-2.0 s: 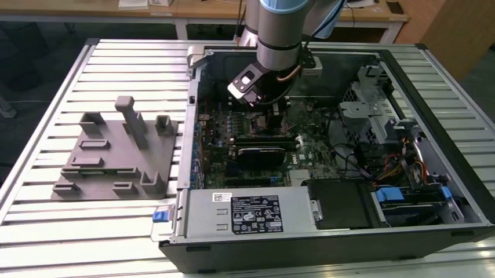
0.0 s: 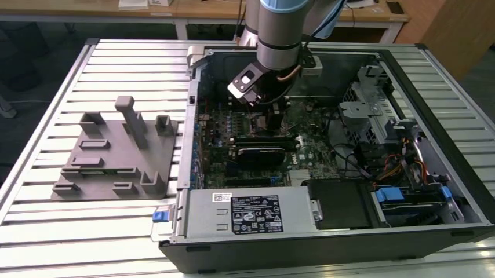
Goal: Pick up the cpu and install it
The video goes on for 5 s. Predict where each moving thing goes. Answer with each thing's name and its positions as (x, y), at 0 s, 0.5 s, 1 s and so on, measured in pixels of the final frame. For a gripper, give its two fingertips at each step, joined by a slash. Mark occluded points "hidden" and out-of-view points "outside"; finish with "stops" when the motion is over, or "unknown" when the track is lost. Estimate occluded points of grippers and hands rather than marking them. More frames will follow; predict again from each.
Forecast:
gripper: (268, 136)/(266, 119) (269, 134)/(266, 117) (269, 134)/(266, 117) (269, 134)/(266, 117) (268, 132)/(266, 120) (268, 129)/(267, 123) stops

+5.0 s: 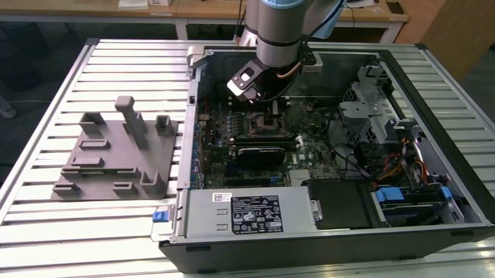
gripper: (267, 126)/(267, 126) (267, 126)/(267, 125) (268, 123)/(268, 123) (269, 120)/(269, 119) (270, 115)/(270, 115) (271, 112)/(271, 111) stops

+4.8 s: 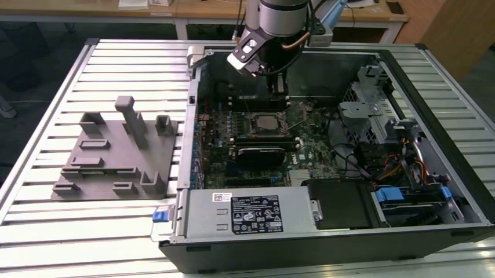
gripper: (272, 110)/(272, 109) (272, 110)/(272, 109) (274, 110)/(274, 109) (278, 109)/(277, 109) (282, 109)/(282, 109) (286, 109)/(286, 109) (289, 109)/(289, 109) (292, 109)/(292, 109) (295, 109)/(295, 109) (300, 109)/(300, 109) (303, 109)/(303, 109)

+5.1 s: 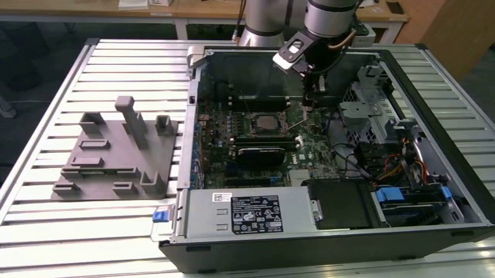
metal CPU socket load plate: (295, 116) (295, 116) (295, 116) (295, 116) (295, 116) (295, 116) (295, 115) (292, 113) (286, 111) (283, 110) (279, 112)
gripper: (304, 109)/(304, 109) (307, 109)/(307, 109) (309, 110)/(309, 110) (312, 111)/(312, 110) (311, 113)/(311, 113) (310, 114)/(310, 114) (308, 114)/(308, 114) (302, 114)/(302, 114) (295, 114)/(295, 113) (291, 113)/(291, 113) (291, 113)/(291, 113)

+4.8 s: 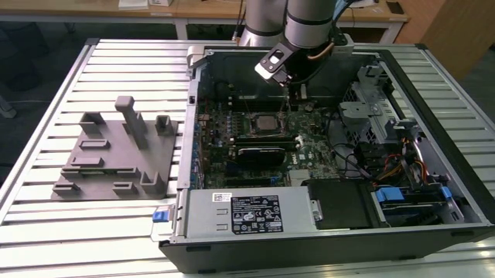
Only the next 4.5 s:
metal CPU socket load plate: (282, 110) (274, 113) (270, 116) (269, 117) (268, 118) stops
gripper: (291, 113)/(291, 113) (288, 114)/(288, 113) (287, 114)/(287, 113) (287, 114)/(287, 114) (284, 115)/(284, 114) (282, 116)/(282, 116) (279, 119)/(279, 119) (276, 121)/(276, 121) (272, 122)/(272, 122) (271, 122)/(271, 122)

